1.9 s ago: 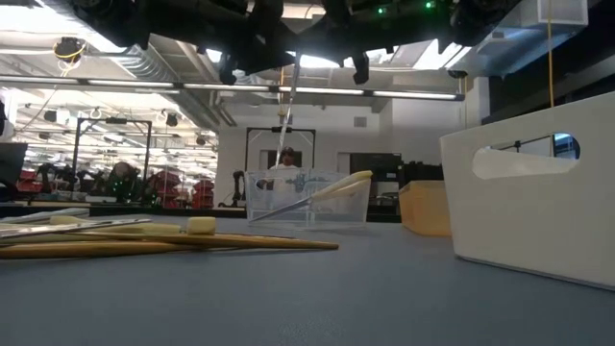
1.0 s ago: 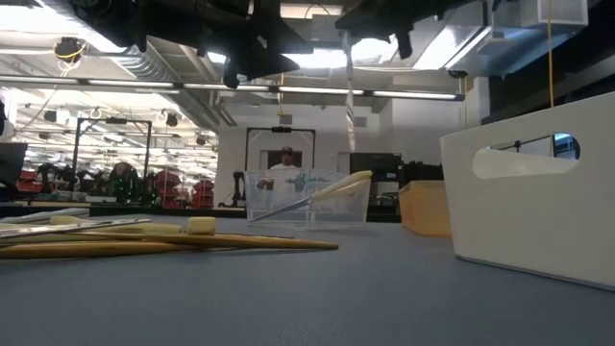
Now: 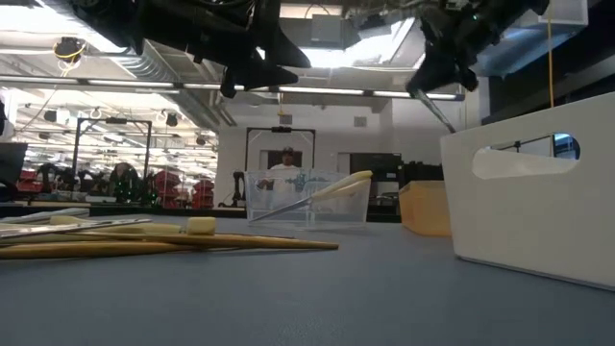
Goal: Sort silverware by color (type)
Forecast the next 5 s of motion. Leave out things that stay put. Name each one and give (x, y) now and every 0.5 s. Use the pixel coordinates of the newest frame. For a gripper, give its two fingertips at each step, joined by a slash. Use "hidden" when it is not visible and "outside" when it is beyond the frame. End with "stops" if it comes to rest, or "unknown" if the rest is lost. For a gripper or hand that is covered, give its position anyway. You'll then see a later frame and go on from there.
robot's right gripper: (410, 92)/(411, 94) (422, 142)/(424, 143) (421, 181)/(423, 181) (418, 202)/(420, 202) (423, 219)/(425, 219) (417, 219)/(419, 219) (417, 219)/(419, 219) (414, 219)/(422, 219) (412, 219)/(424, 219) (410, 213)/(422, 213) (417, 182)/(428, 184)

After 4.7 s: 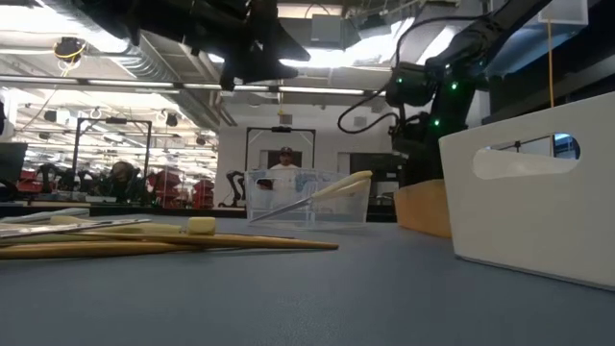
silver metal knife: (43, 215) (43, 215) (43, 215) (43, 215) (43, 215) (43, 215) (43, 215) (41, 215) (39, 215) (48, 197) (72, 151)
robot's left gripper: (299, 72)/(310, 60) (296, 73)/(309, 60) (202, 122)/(218, 107) (107, 148)/(129, 144) (63, 182)/(91, 183) (60, 213)/(90, 212) (61, 224)/(88, 223) (69, 224)/(80, 223) (71, 223)/(79, 223) (75, 215)/(82, 214) (140, 158)/(146, 154)
robot's right gripper: (412, 201)/(423, 202) (419, 166)/(430, 169) (413, 137)/(422, 144) (400, 107)/(405, 118) (399, 91)/(402, 104) (395, 87)/(398, 101) stops

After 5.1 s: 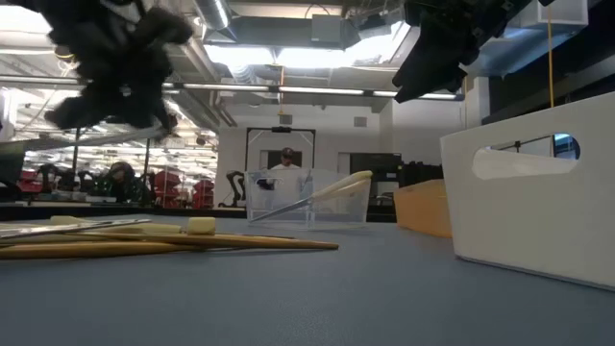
silver metal knife: (77, 141) (231, 108) (279, 112) (297, 115) (316, 118) (327, 119) (327, 119) (326, 121) (329, 127) (336, 136) (341, 136)
robot's left gripper: (168, 141)/(174, 136) (240, 65)/(244, 60) (266, 66)/(270, 61) (290, 84)/(293, 78) (298, 80)/(301, 74) (300, 77)/(302, 71) (299, 77)/(302, 71) (299, 78)/(302, 72) (298, 80)/(302, 74) (298, 82)/(302, 74) (296, 86)/(306, 67)
robot's right gripper: (394, 85)/(397, 100) (363, 39)/(367, 60) (311, 32)/(317, 53) (291, 68)/(301, 85) (293, 75)/(304, 89) (293, 73)/(304, 88) (293, 72)/(304, 87) (286, 83)/(298, 97) (288, 86)/(295, 93) (292, 91)/(293, 93) (292, 92)/(294, 93)

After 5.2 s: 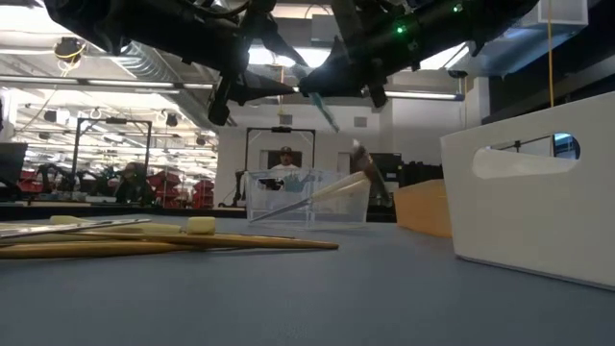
silver metal knife: (344, 136) (388, 117) (432, 98) (456, 136) (468, 180) (471, 190) hidden hidden hidden hidden hidden
robot's right gripper: (302, 90)/(303, 92) (336, 70)/(338, 72) (386, 66)/(387, 68) (404, 104)/(405, 105) (427, 168)/(428, 169) (430, 173)/(432, 174) (430, 188)/(431, 189) (434, 209)/(435, 209) (435, 213)/(437, 213) stops

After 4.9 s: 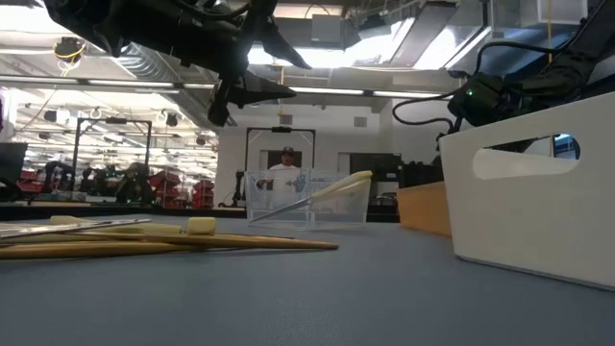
yellow-handled knife: (200, 227) (200, 227) (200, 227) (200, 227) (200, 227) (200, 227) (200, 227) (198, 227) (196, 228) (199, 223) (220, 198)
robot's left gripper: (297, 91)/(309, 69) (327, 45)/(334, 20) (349, 31)/(350, 9) (307, 59)/(292, 44) (265, 129)/(236, 125) (220, 210)/(183, 215) (222, 211)/(185, 217) (219, 217)/(182, 223) (221, 233)/(188, 240) (214, 235)/(202, 237) (220, 233)/(209, 236)

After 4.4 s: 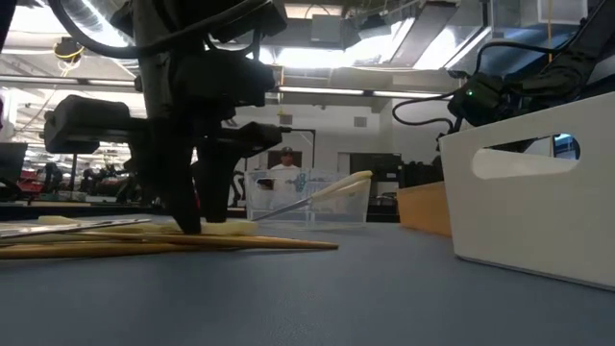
yellow-handled knife: (195, 228) (216, 203) (236, 178) (263, 151) (312, 115) (348, 90) (335, 108) (321, 126) (309, 144) (305, 163) (300, 183)
robot's left gripper: (214, 235)/(200, 238) (218, 233)/(207, 236) (251, 208)/(243, 210) (322, 118)/(318, 116) (369, 66)/(370, 62) (377, 54)/(380, 51) (375, 47)/(377, 44) (356, 82)/(359, 80) (336, 121)/(339, 120) (335, 155)/(337, 155) (328, 167)/(330, 168)
robot's right gripper: (433, 213)/(438, 214) (433, 213)/(438, 214) (433, 213)/(438, 214) (433, 213)/(438, 214) (428, 206)/(433, 207) (421, 188)/(426, 189) (404, 171)/(408, 173) (395, 165)/(398, 168) (390, 160)/(393, 163) (382, 149)/(384, 153) (382, 149)/(384, 153)

